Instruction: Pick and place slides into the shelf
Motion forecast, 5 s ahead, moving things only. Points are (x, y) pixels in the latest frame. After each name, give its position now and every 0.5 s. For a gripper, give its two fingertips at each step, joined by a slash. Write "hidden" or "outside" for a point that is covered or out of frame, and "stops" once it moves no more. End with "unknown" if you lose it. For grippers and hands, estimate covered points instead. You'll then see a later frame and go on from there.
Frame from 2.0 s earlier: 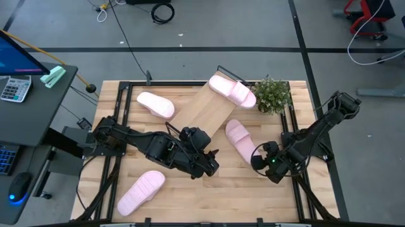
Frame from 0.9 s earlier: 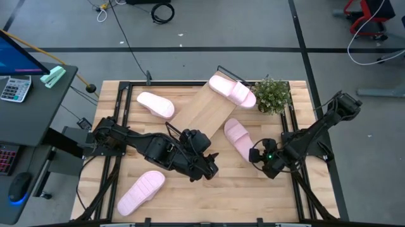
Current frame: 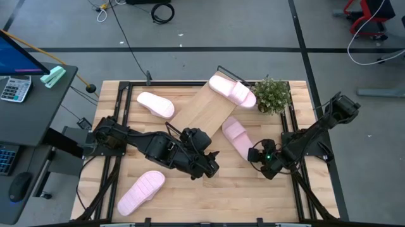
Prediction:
pink slide sandal: (240, 140) (237, 142) (240, 151) (247, 154) (254, 170) (246, 160) (238, 150) (235, 119) (238, 108) (230, 102) (228, 101)
robot's left gripper: (211, 142)/(219, 151) (211, 141)/(219, 150) (211, 141)/(219, 150) (212, 142)/(219, 152) (212, 146)/(219, 156) (213, 149)/(219, 159) (208, 152)/(214, 162) (191, 126)/(197, 134) (197, 113)/(203, 119) (197, 94)/(204, 100) (209, 96)/(215, 105)
robot's right gripper: (249, 155)/(253, 156) (250, 156)/(252, 156) (259, 159)/(260, 159) (274, 155)/(275, 154) (281, 160)/(281, 158) (270, 156)/(270, 154) (259, 132)/(259, 129) (252, 103)/(252, 101) (253, 91)/(252, 89) (246, 85)/(246, 84) (245, 85)/(245, 83)

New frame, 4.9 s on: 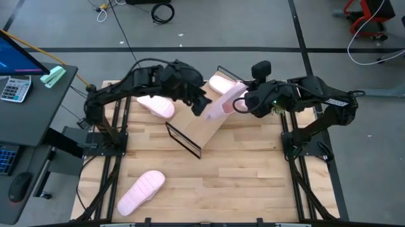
pink slide sandal: (228, 101) (227, 101) (226, 103) (225, 103) (225, 103) (225, 103) (227, 97) (232, 88) (237, 79) (233, 81) (230, 83)
robot's left gripper: (206, 94)/(212, 102) (214, 93)/(221, 105) (213, 94)/(220, 106) (220, 95)/(228, 107) (223, 97)/(229, 105) (226, 98)/(228, 102) (225, 96)/(228, 100) (227, 90)/(230, 93) (233, 76)/(236, 76) (229, 78)/(232, 77) (225, 81)/(228, 80)
robot's right gripper: (244, 85)/(244, 83) (245, 86)/(245, 84) (244, 88)/(243, 86) (243, 89)/(243, 87) (243, 89)/(243, 87) (243, 89)/(243, 87) (248, 93)/(248, 79) (266, 89)/(271, 73) (280, 86)/(288, 73) stops

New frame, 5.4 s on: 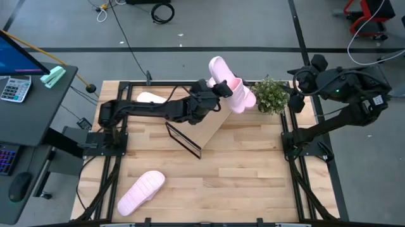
pink slide sandal: (227, 84) (215, 82) (205, 86) (199, 93) (198, 103) (201, 107) (204, 107) (205, 108) stops
robot's left gripper: (222, 82)/(226, 81) (210, 77)/(214, 76) (197, 82)/(201, 81) (193, 91)/(196, 89) (193, 103)/(195, 101) (195, 105)/(197, 103) (200, 105)/(202, 104) stops
robot's right gripper: (279, 86)/(287, 73) (280, 86)/(287, 72) (279, 85)/(286, 72) (277, 85)/(285, 72) (276, 86)/(284, 73) (276, 86)/(284, 73) (273, 89)/(280, 76) (271, 98)/(276, 84) (265, 105)/(269, 92) (252, 120)/(255, 107) (248, 120)/(249, 108)

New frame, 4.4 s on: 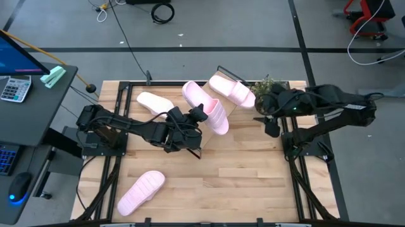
pink slide sandal: (206, 108) (207, 109) (208, 111) (210, 109) (212, 106) (215, 105) (215, 103) (216, 103) (221, 100) (224, 100) (211, 110)
robot's left gripper: (200, 105)/(202, 104) (199, 105)/(201, 103) (202, 109)/(204, 107) (203, 107)/(204, 105) (207, 104)/(208, 101) (209, 103)/(210, 101) (209, 103)/(210, 101) (208, 103)/(210, 99) (206, 106)/(209, 101) (197, 105)/(201, 99) (187, 96)/(193, 91)
robot's right gripper: (253, 119)/(256, 106) (248, 120)/(249, 108) (248, 120)/(249, 108) (252, 140)/(247, 127) (238, 132)/(234, 122) (235, 127)/(233, 117) (235, 123)/(234, 120) (235, 122)/(235, 120) (239, 117)/(239, 116) (241, 117)/(240, 115) (227, 121)/(227, 120)

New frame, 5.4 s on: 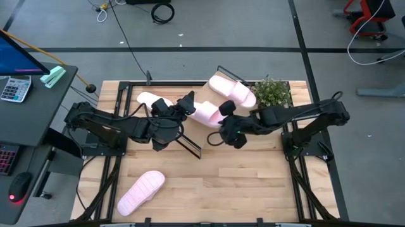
pink slide sandal: (204, 113) (202, 117) (201, 117) (202, 118) (201, 113) (203, 114) (204, 115) (203, 114) (206, 112) (208, 111) (213, 112)
robot's right gripper: (220, 124)/(219, 123) (218, 130)/(218, 129) (219, 130)/(218, 129) (220, 132)/(218, 130) (220, 128)/(219, 124) (222, 128)/(221, 124) (224, 128)/(222, 125) (222, 127)/(221, 124) (225, 126)/(224, 123) (226, 125)/(226, 122) (229, 121)/(229, 119)

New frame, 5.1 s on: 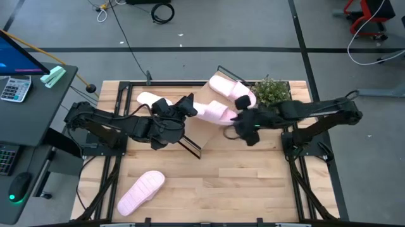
pink slide sandal: (214, 113) (224, 111) (234, 109) (240, 110) (233, 114) (227, 116) (224, 117) (222, 111) (213, 96) (201, 87) (188, 74)
robot's left gripper: (186, 96)/(193, 94) (183, 101)/(189, 105) (189, 111)/(194, 121) (197, 98)/(202, 112) (201, 101)/(200, 118) (200, 104)/(200, 117) (200, 109)/(200, 114) (200, 107)/(200, 112) (197, 93)/(199, 97) (191, 87)/(193, 90) (180, 72)/(184, 74)
robot's right gripper: (232, 121)/(231, 120) (257, 123)/(257, 122) (270, 126)/(269, 124) (279, 125)/(278, 123) (271, 128)/(270, 126) (266, 130)/(265, 128) (264, 134)/(262, 130) (264, 127)/(259, 113) (277, 94)/(279, 77) (275, 84)/(280, 69) (275, 81)/(281, 66)

